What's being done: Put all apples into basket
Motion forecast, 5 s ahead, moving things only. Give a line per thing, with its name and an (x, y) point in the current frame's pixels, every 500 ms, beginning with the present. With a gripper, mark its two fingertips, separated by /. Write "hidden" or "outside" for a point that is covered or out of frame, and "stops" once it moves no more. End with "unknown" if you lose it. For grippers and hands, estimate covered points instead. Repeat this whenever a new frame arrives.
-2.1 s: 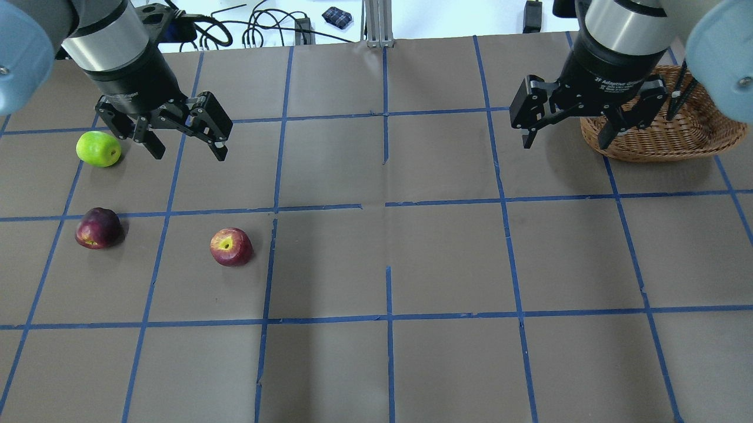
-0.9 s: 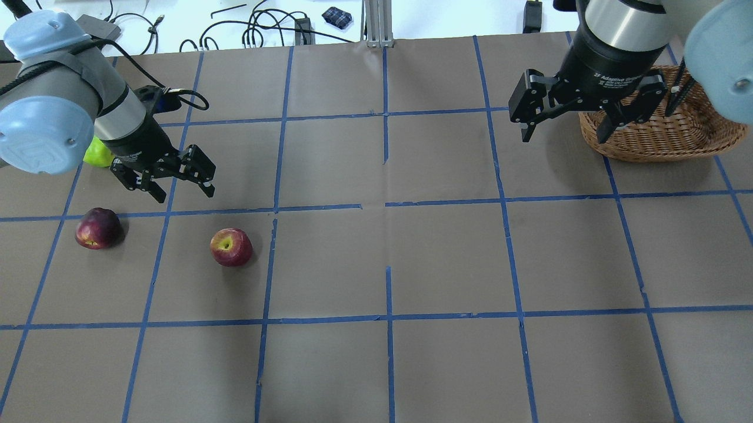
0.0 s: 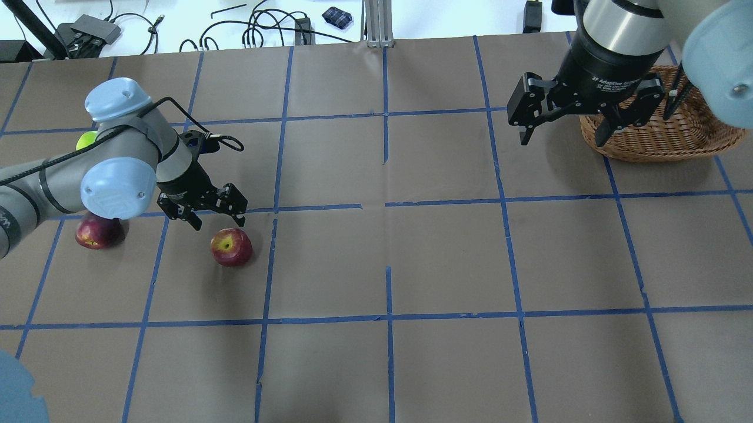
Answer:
red apple: (231, 247) (229, 249) (242, 238) (327, 228) (386, 231) (406, 241) (420, 248) stops
robot's left gripper: (201, 226)/(241, 222) (213, 247)/(250, 244) (222, 241)/(255, 238) (315, 222)/(351, 213) (390, 246)/(425, 235) (399, 234)/(439, 220) (300, 182)/(344, 174) (125, 180)/(173, 181) (58, 213)/(100, 214) (73, 221)/(111, 221) (77, 229)/(114, 229)
robot's right gripper: (525, 140)/(594, 141) (525, 141)/(594, 142) (525, 141)/(594, 142) (525, 141)/(594, 143) (525, 142)/(594, 143) (525, 142)/(594, 143) (523, 142)/(591, 144) (455, 167)/(515, 168) (412, 220)/(460, 226) (401, 241)/(446, 247) (399, 244)/(440, 249)

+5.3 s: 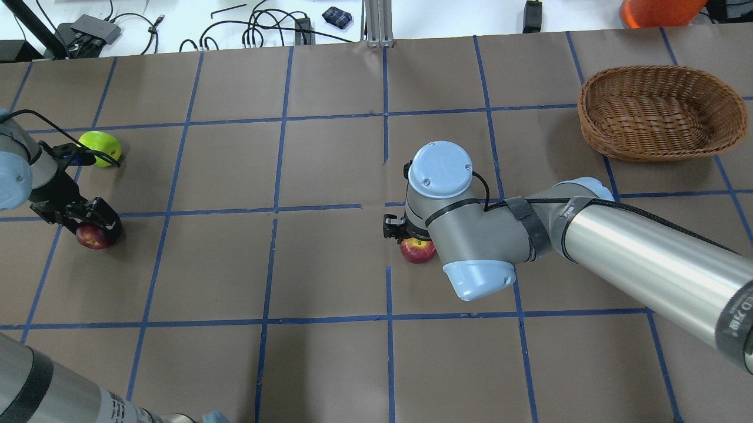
red apple: (418, 244) (458, 178) (570, 125) (654, 105) (680, 103) stops
dark red apple: (99, 229) (112, 211) (208, 189) (320, 190) (374, 209) (402, 220) stops
robot's left gripper: (80, 231)/(115, 233) (93, 216)/(124, 219) (185, 186)/(216, 189) (313, 191)/(350, 189) (383, 218)/(419, 211) (374, 196)/(417, 186) (241, 131)/(290, 130) (112, 115)/(160, 121) (80, 129)/(116, 138) stops
robot's right gripper: (403, 240)/(438, 243) (433, 177)/(471, 181) (548, 112)/(588, 112) (641, 101)/(678, 97) (678, 98)/(710, 91) (680, 101)/(716, 92) (650, 89)/(689, 79) (543, 100)/(590, 100) (408, 171)/(452, 171) (392, 219)/(435, 217) (389, 230)/(430, 225)

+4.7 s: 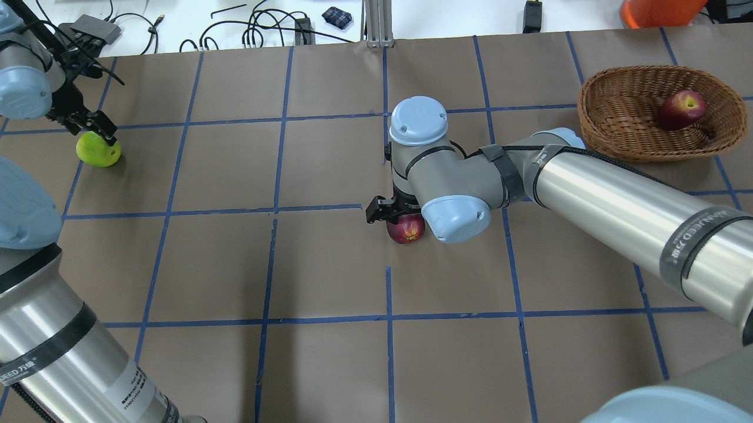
dark red apple: (405, 223) (403, 225) (421, 212) (485, 165) (549, 119) (623, 97) (655, 98) (634, 105) (612, 113) (606, 115) (606, 115)
green apple: (99, 148) (98, 148) (117, 146) (185, 139) (253, 133) (358, 160) (405, 206) stops
robot's left gripper: (78, 132)/(111, 142) (85, 138)/(117, 147) (89, 143)/(113, 149) (135, 128)/(163, 131) (239, 135)/(270, 131) (346, 162)/(378, 154) (389, 206)/(419, 197) (362, 187)/(405, 174) (249, 143)/(297, 139) (183, 130)/(238, 133) (183, 129)/(237, 131)
robot's right gripper: (393, 227)/(435, 223) (384, 229)/(425, 224) (383, 230)/(420, 225) (406, 197)/(441, 194) (525, 119)/(563, 119) (607, 96)/(643, 90) (641, 101)/(675, 91) (615, 105)/(651, 95) (498, 110)/(541, 106) (394, 160)/(438, 159) (385, 195)/(426, 192)

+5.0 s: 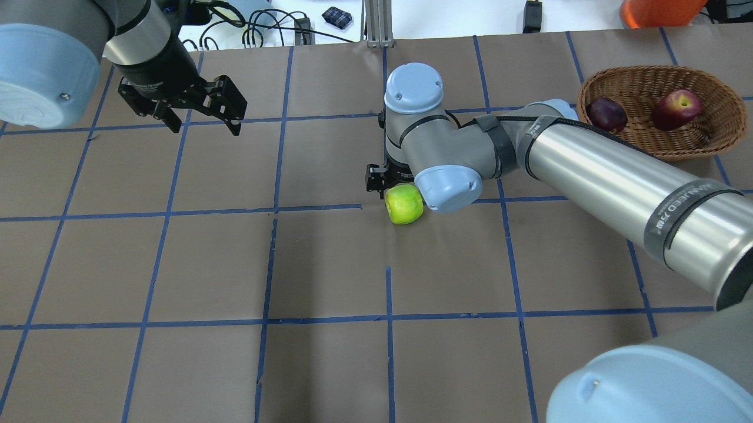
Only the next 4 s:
green apple: (404, 203) (425, 182) (447, 161) (565, 106) (651, 103) (656, 102) (637, 110) stops
robot's right gripper: (385, 195)/(426, 192) (394, 207)/(431, 201) (432, 161)/(464, 158) (549, 103)/(583, 99) (640, 101)/(674, 95) (649, 94)/(692, 83) (655, 89)/(701, 80) (543, 78)/(593, 69) (483, 106)/(543, 101)

